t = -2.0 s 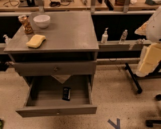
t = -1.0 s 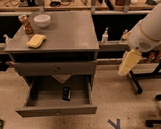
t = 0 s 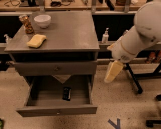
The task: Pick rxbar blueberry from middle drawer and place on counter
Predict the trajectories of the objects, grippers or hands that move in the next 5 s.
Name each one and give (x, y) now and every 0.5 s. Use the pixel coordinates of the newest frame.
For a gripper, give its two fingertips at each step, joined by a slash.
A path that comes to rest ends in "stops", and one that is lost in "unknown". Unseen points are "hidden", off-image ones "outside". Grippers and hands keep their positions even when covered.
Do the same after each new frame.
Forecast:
robot gripper with yellow fingers: (107, 48)/(107, 81) (103, 53)/(102, 85) (98, 57)/(96, 88) (94, 62)/(92, 91) (90, 65)/(88, 94) (87, 69)/(85, 96) (83, 70)/(83, 98) (75, 77)/(74, 103) (71, 80)/(70, 105) (70, 78)/(68, 100) (70, 78)/(67, 99)

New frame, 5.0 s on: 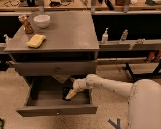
dark blue rxbar snack bar: (67, 94) (67, 94) (67, 94) (67, 94) (67, 94) (66, 95) (66, 95) (67, 95) (67, 94) (65, 89) (66, 87)
robot gripper with yellow fingers: (70, 78)/(67, 99) (69, 79)/(66, 100) (68, 81)/(65, 101) (66, 82)/(64, 102) (66, 83)/(65, 103) (67, 86)/(65, 102) (67, 89)/(66, 100) (67, 89)/(66, 100) (67, 88)/(66, 99) (64, 83)/(65, 95) (64, 81)/(67, 94)

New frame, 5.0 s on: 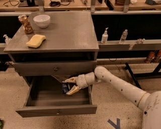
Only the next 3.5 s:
dark blue rxbar snack bar: (66, 87) (69, 84) (74, 73) (75, 54) (72, 42) (67, 37) (65, 36) (64, 36)
robot gripper with yellow fingers: (64, 81)/(67, 94) (67, 78)/(70, 91) (72, 66)/(75, 80) (74, 47)/(75, 62) (72, 35)/(72, 49) (68, 30)/(65, 42) (67, 30)/(63, 41) (67, 30)/(63, 41)

